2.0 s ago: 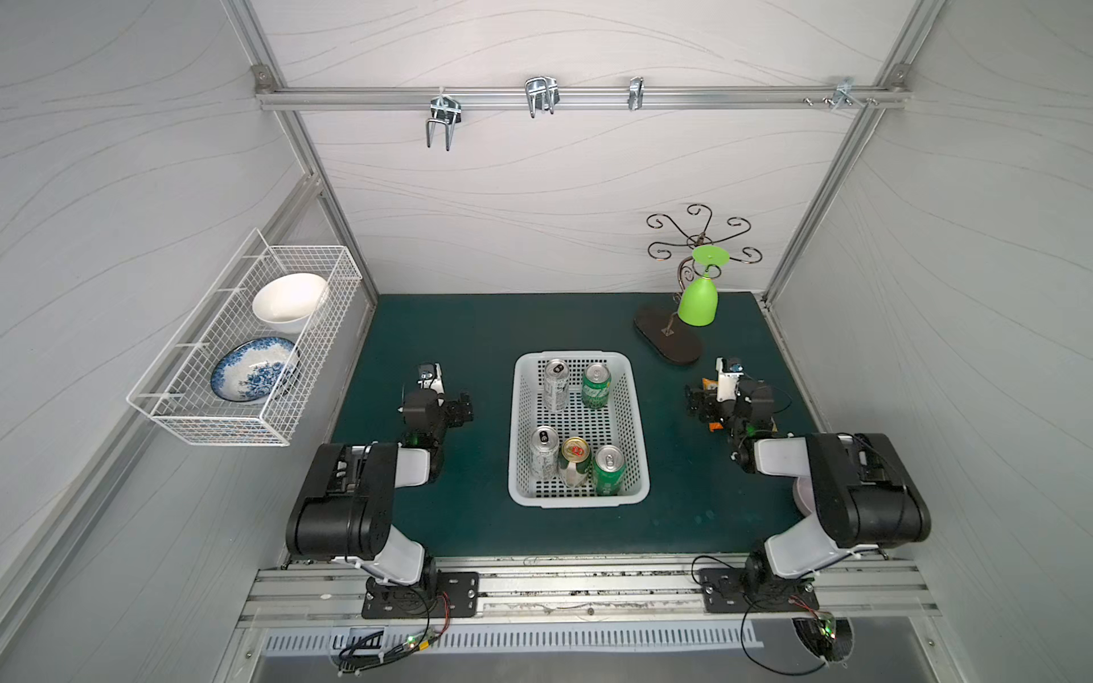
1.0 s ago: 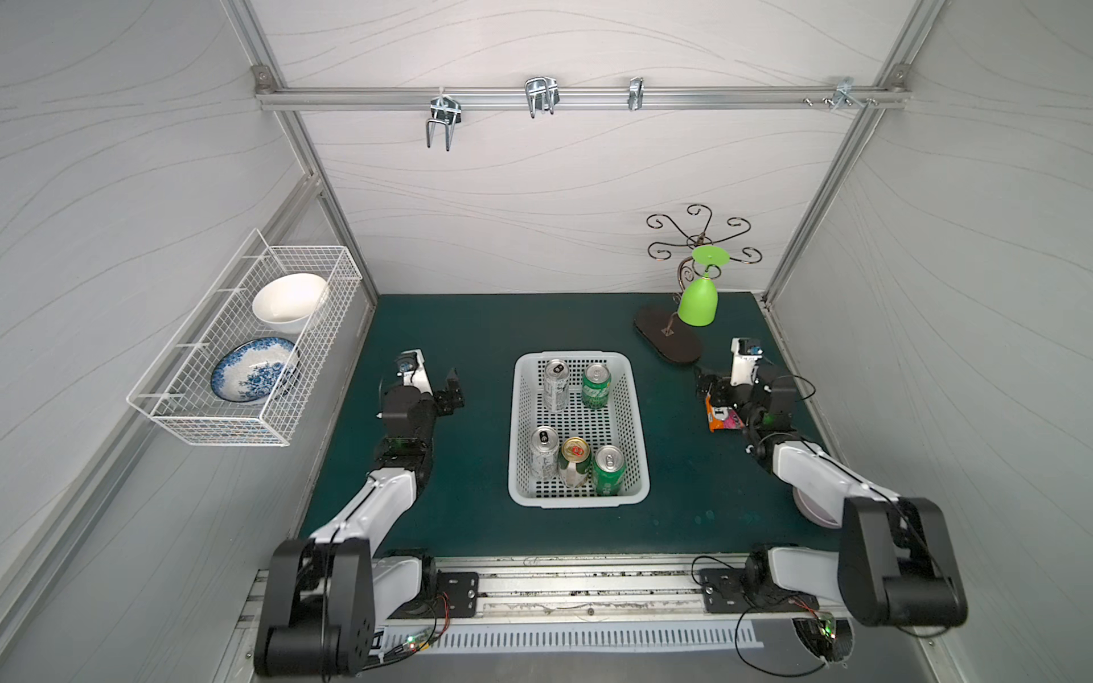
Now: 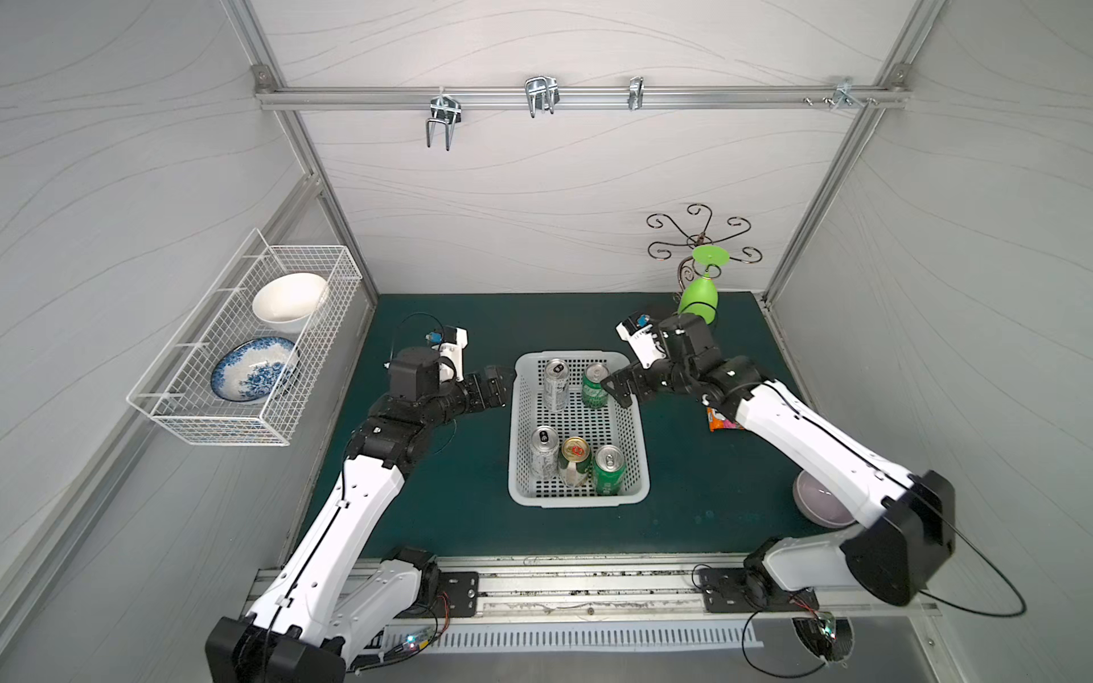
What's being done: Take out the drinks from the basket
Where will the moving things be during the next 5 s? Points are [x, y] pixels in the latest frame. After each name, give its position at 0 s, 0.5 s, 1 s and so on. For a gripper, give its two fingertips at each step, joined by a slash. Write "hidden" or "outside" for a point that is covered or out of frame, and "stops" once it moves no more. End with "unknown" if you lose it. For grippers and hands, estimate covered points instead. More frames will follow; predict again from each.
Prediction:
green soda can: [596, 384] [596, 384] [596, 384] [595, 384] [606, 375] [654, 335] [664, 352] [655, 365] [648, 370] stops
left gripper: [509, 371]/[507, 401] [517, 378]/[516, 400] [526, 388]/[523, 400] stops
right gripper: [603, 379]/[620, 406] [587, 380]/[602, 405] [581, 382]/[594, 406] [581, 381]/[594, 403] [596, 368]/[609, 390] [648, 329]/[657, 353] [657, 345]/[667, 368] [648, 355]/[658, 375] [639, 355]/[651, 377] [636, 355]/[651, 381] [640, 344]/[652, 371]

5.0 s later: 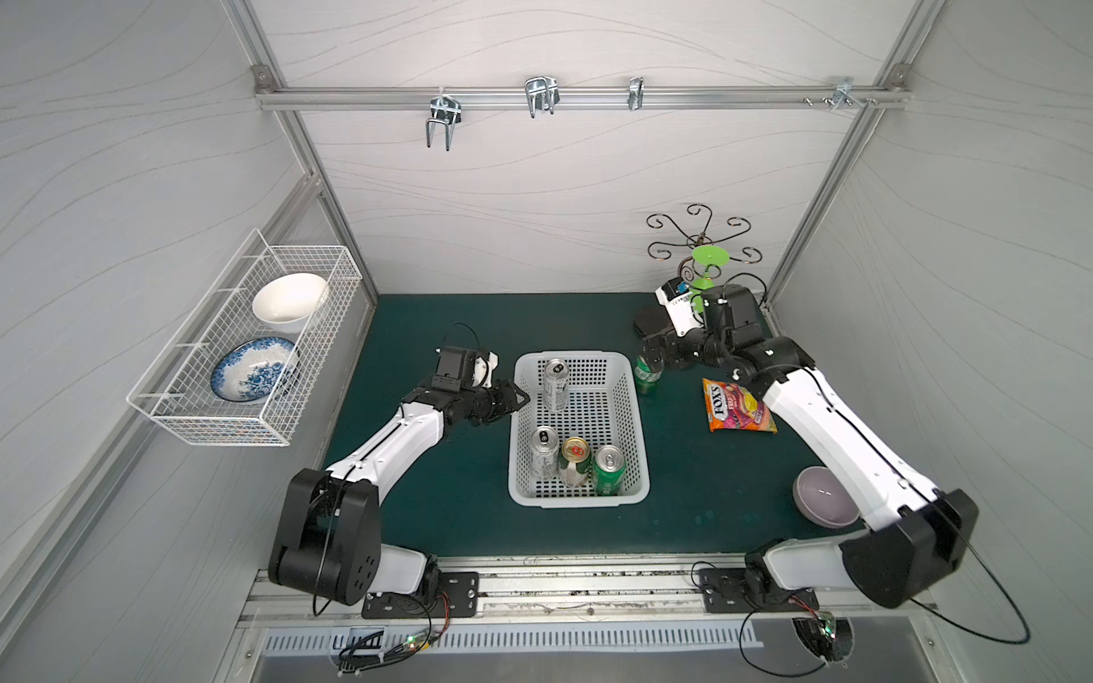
green soda can: [608, 470] [608, 470] [608, 470] [608, 470] [608, 470] [611, 470] [625, 427] [659, 397] [662, 394] [655, 398] [654, 400]
left gripper: [529, 396]/[526, 403] [526, 404]/[523, 413] [526, 427]/[523, 434] stops
right gripper: [640, 343]/[652, 371] [614, 421]/[639, 448] [599, 463]/[623, 488] [587, 468]/[611, 490] [591, 471]/[613, 492] [598, 468]/[620, 490] [617, 429]/[639, 451] [652, 392]/[666, 417] [653, 387]/[665, 411] [645, 391]/[657, 413] [642, 391]/[654, 414]

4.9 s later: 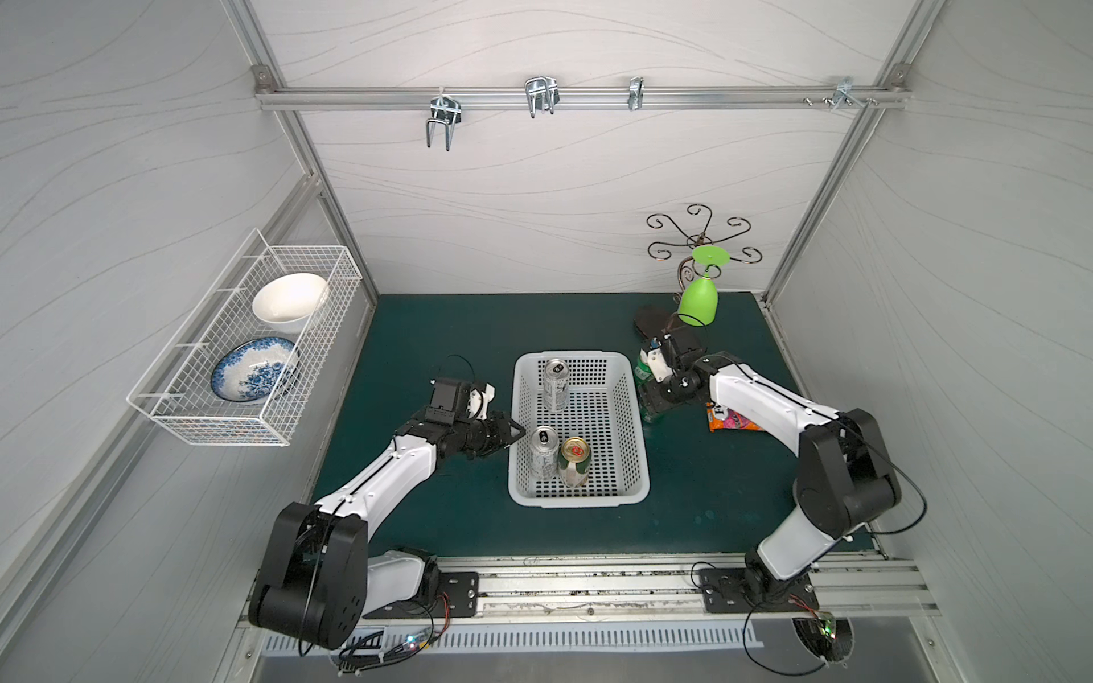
slim silver can: [555, 384] [555, 384] [555, 384] [555, 384] [555, 384] [555, 384] [555, 384] [555, 381] [551, 360] [527, 340] [475, 343]
left gripper: [526, 429]/[523, 434] [525, 425]/[523, 432] [514, 410]/[513, 427] [519, 385]/[516, 411] [556, 365]/[551, 394] [580, 357]/[571, 384] [581, 359]/[573, 386] [581, 358]/[573, 385] [574, 343]/[565, 369] [549, 324]/[540, 353] [493, 319]/[488, 348]
right gripper: [642, 391]/[654, 413] [638, 390]/[651, 417] [650, 378]/[663, 408] [667, 395]/[679, 426] [675, 412]/[688, 443] [677, 419]/[691, 450] stops

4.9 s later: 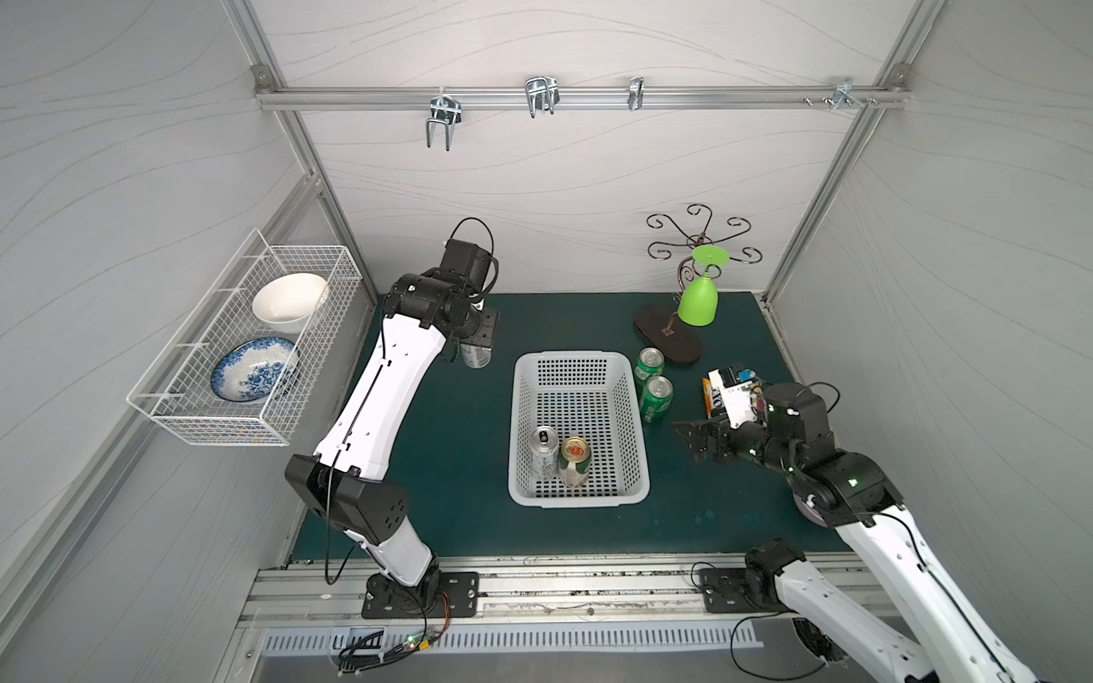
slim silver can: [475, 340] [476, 355] [486, 367] [490, 372] [490, 372] [490, 372] hidden [490, 372] [490, 372] [490, 372] hidden
slim silver can: [545, 452] [545, 452] [545, 452] [545, 452] [545, 452] [545, 452] [545, 452] [545, 452] [545, 452] [544, 452] [529, 421]
left gripper: [494, 318]/[488, 347] [492, 324]/[488, 352] [501, 334]/[498, 359] [507, 339]/[503, 363] [510, 339]/[508, 365] [504, 341]/[503, 370] [536, 384]/[530, 418] [567, 418]/[559, 450] [571, 426]/[561, 455] [571, 429]/[561, 457] [553, 400]/[544, 430]

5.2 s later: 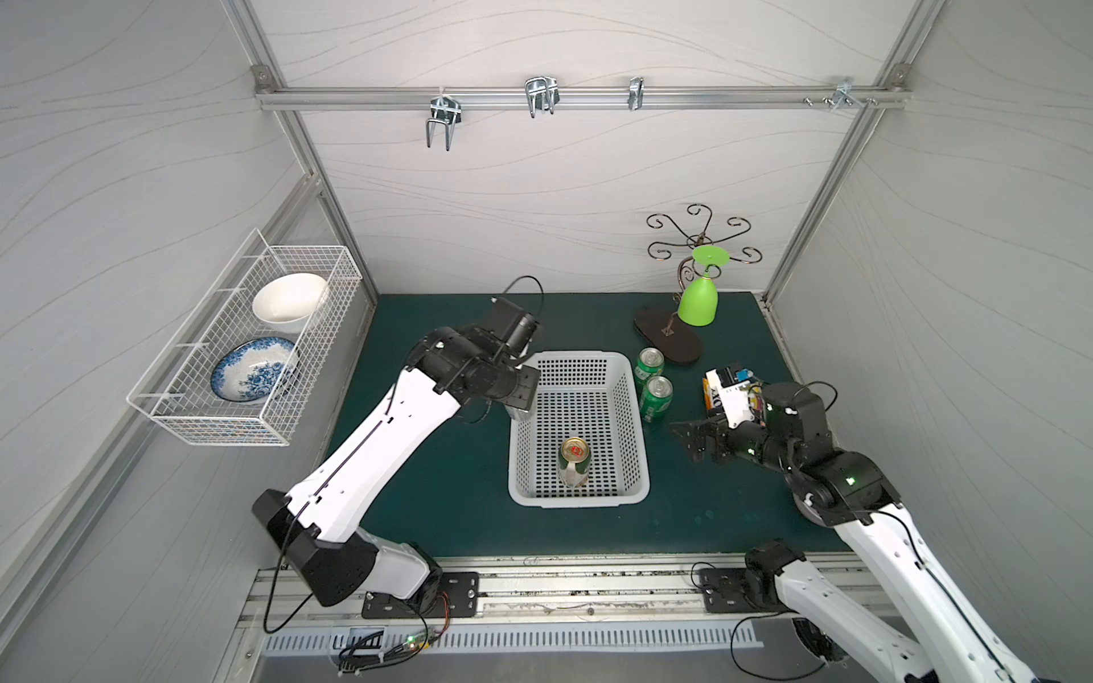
slim silver can: [516, 394] [467, 396] [479, 405] [484, 415] stops
left gripper: [538, 376]/[529, 408] [483, 368]/[480, 400] [498, 373]/[495, 401] [502, 380]/[499, 408] [506, 378]/[504, 407] [506, 368]/[503, 399] [496, 381]/[494, 415] [505, 430]/[502, 458] [521, 450]/[516, 464] [527, 457]/[523, 463] [526, 460]/[522, 465]
right gripper: [671, 425]/[688, 458] [671, 425]/[688, 458] [671, 425]/[688, 458] [671, 425]/[688, 458] [671, 425]/[688, 458] [666, 425]/[684, 457] [640, 440]/[664, 469] [596, 468]/[623, 492] [569, 475]/[595, 499] [555, 475]/[581, 497] [557, 468]/[581, 488]

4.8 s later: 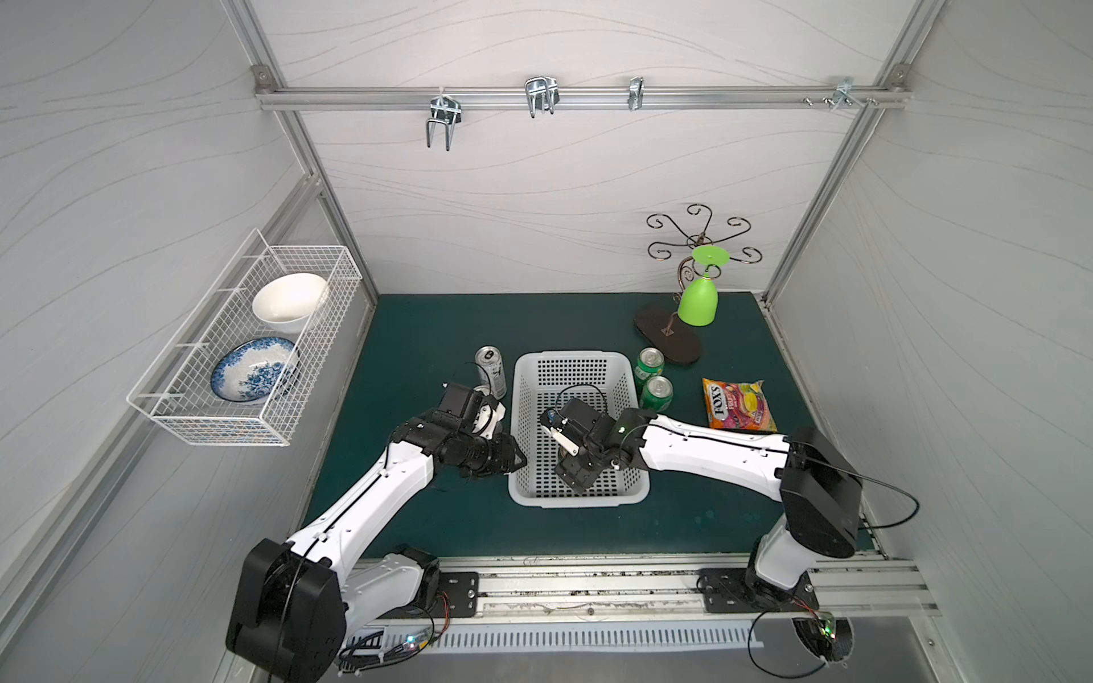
gold-topped green and white can: [574, 461] [575, 459] [594, 441] [659, 405] [704, 425] [678, 444] [666, 449] stops
left gripper: [526, 459]/[523, 464] [526, 461]/[521, 466] [523, 461]/[519, 468] [523, 461]/[519, 468] [523, 461]/[519, 468] [523, 461]/[519, 468] [523, 461]/[519, 468] [523, 461]/[519, 468] [523, 461]/[519, 468] [521, 439]/[518, 452] [484, 381]/[486, 414]
right gripper: [557, 470]/[581, 490] [559, 464]/[583, 485] [582, 448]/[607, 469] [652, 413]/[676, 441] [695, 420]/[709, 449] [666, 439]/[681, 466] [652, 444]/[669, 470] [651, 444]/[668, 470] [647, 443]/[666, 472] [652, 420]/[669, 452] [721, 378]/[724, 413]

